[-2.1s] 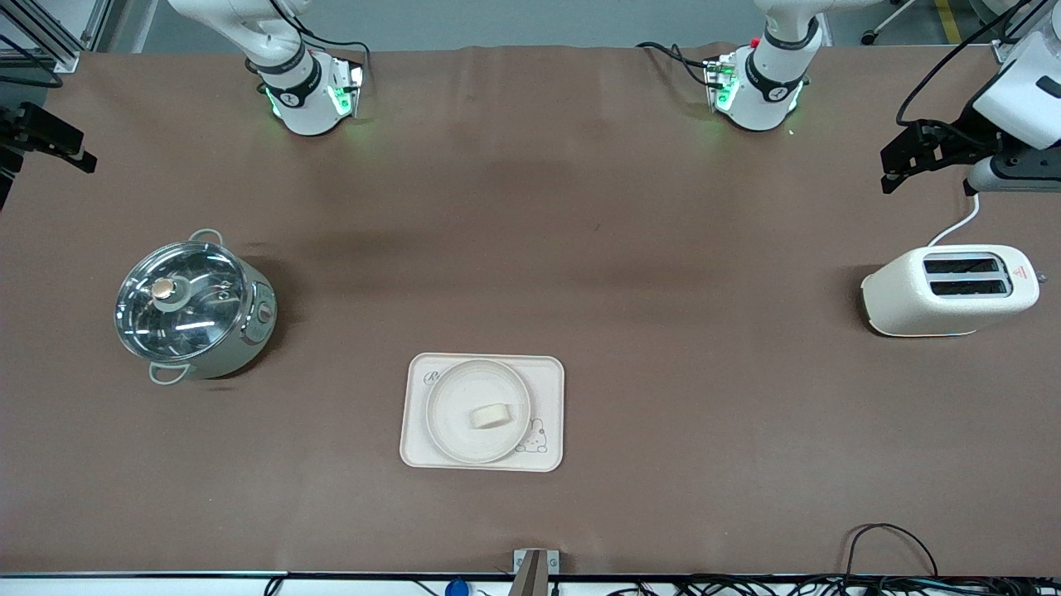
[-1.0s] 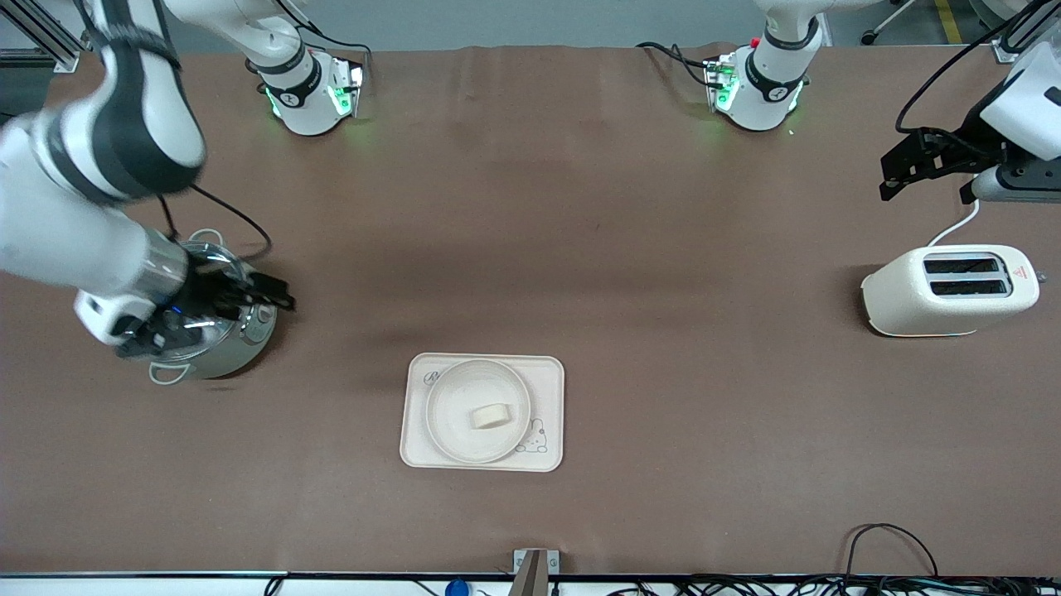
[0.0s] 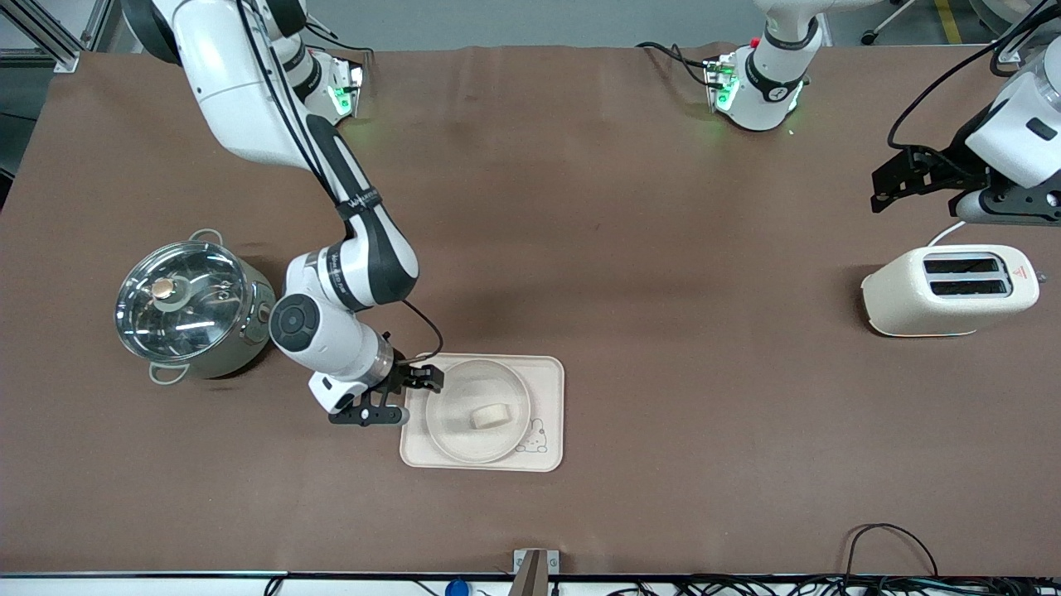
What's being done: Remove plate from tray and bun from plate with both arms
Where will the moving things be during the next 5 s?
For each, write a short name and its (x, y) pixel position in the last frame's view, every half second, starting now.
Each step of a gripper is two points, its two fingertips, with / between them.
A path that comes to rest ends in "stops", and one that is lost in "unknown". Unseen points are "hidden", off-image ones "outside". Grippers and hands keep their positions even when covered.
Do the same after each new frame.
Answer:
round white plate: (477, 411) (477, 411) (477, 411) (477, 411) (478, 411) (487, 411) (510, 402) (518, 364) (502, 309) (487, 257) (485, 242)
small pale bun: (489, 416) (489, 416) (489, 416) (489, 416) (490, 416) (500, 416) (522, 408) (529, 370) (513, 314) (499, 260) (497, 246)
robot's left gripper: (876, 208)/(947, 211) (877, 208)/(949, 211) (876, 209)/(948, 212) (875, 209)/(946, 212) (873, 212)/(944, 215) (873, 213)/(944, 216) (873, 212)/(943, 216) (873, 212)/(943, 216) (870, 214)/(940, 218) (854, 222)/(923, 226) (754, 251)/(817, 254)
robot's right gripper: (399, 389)/(437, 388) (416, 404)/(443, 403) (417, 414)/(443, 413) (425, 411)/(445, 411) (430, 407)/(450, 407) (441, 408)/(447, 408) (463, 404)/(465, 405) (466, 358)/(469, 358) (434, 301)/(436, 300) (447, 265)/(449, 264) (443, 234)/(445, 233)

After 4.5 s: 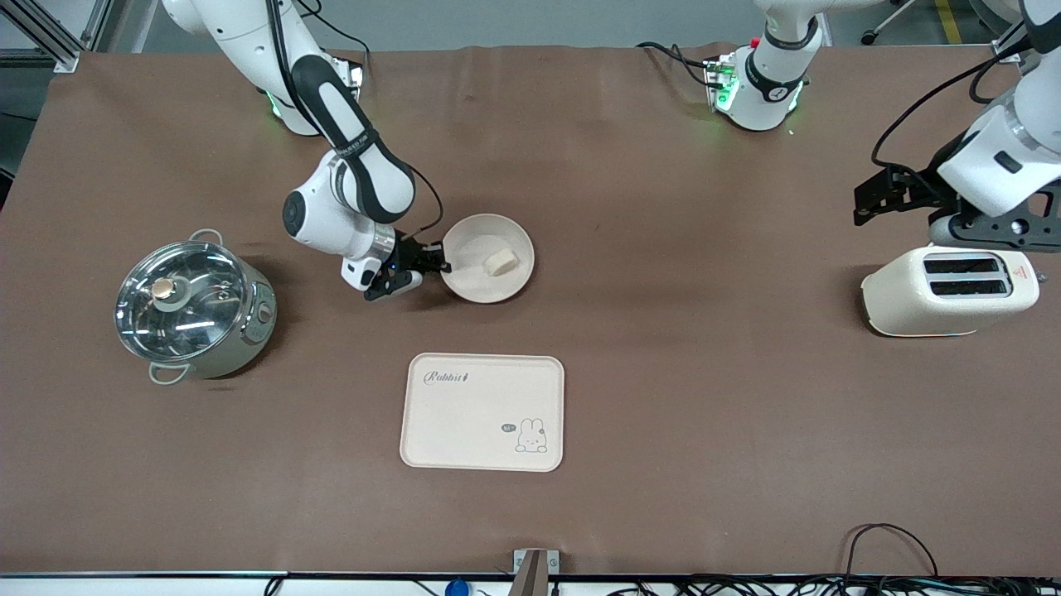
round white plate: (487, 258) (485, 243) (483, 228) stops
small pale bun: (499, 262) (497, 247) (495, 232) (494, 225) hidden hidden hidden hidden hidden (572, 298) (623, 318)
robot's left gripper: (857, 221)/(926, 225) (764, 248)/(827, 252) (666, 275)/(723, 272) (565, 268)/(615, 254) (502, 253)/(542, 231) (478, 239)/(508, 214) (480, 229)/(503, 208) (487, 228)/(500, 216) (491, 227)/(493, 225) (513, 250)/(515, 248) (639, 334)/(642, 332)
robot's right gripper: (447, 268)/(449, 267) (443, 235)/(445, 234) (433, 239)/(451, 229) (407, 262)/(437, 249) (362, 293)/(394, 277) (277, 312)/(318, 300) (88, 296)/(149, 290) (3, 240)/(81, 238) (17, 224)/(93, 221) (21, 222)/(92, 222) (5, 213)/(74, 216)

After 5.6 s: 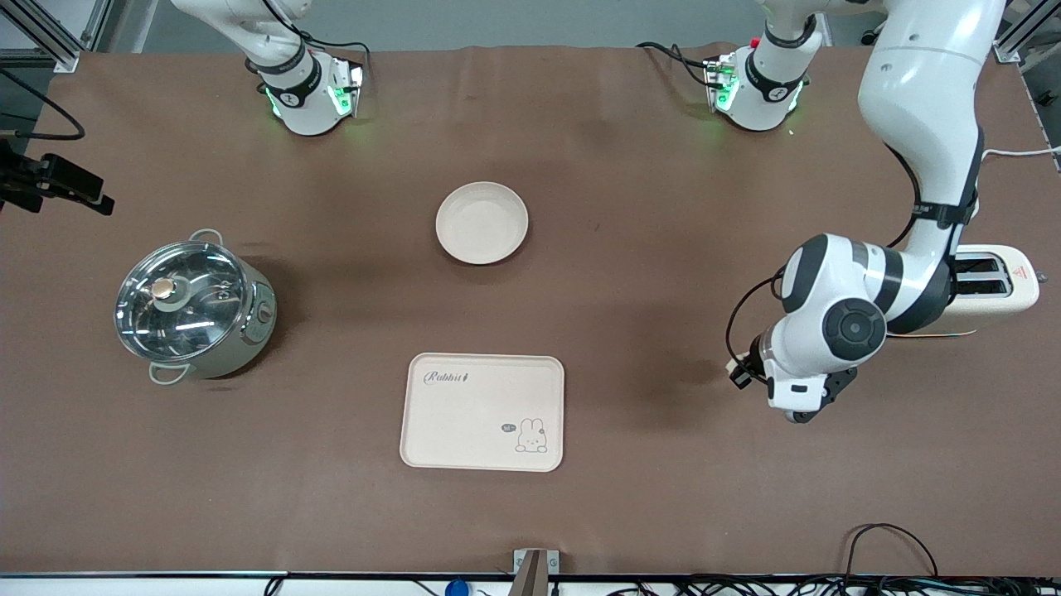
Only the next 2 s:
robot's left gripper: (743, 367)/(746, 364) (737, 375)/(740, 372) (731, 390)/(752, 370) (764, 381)/(807, 352) (847, 310)/(909, 295)

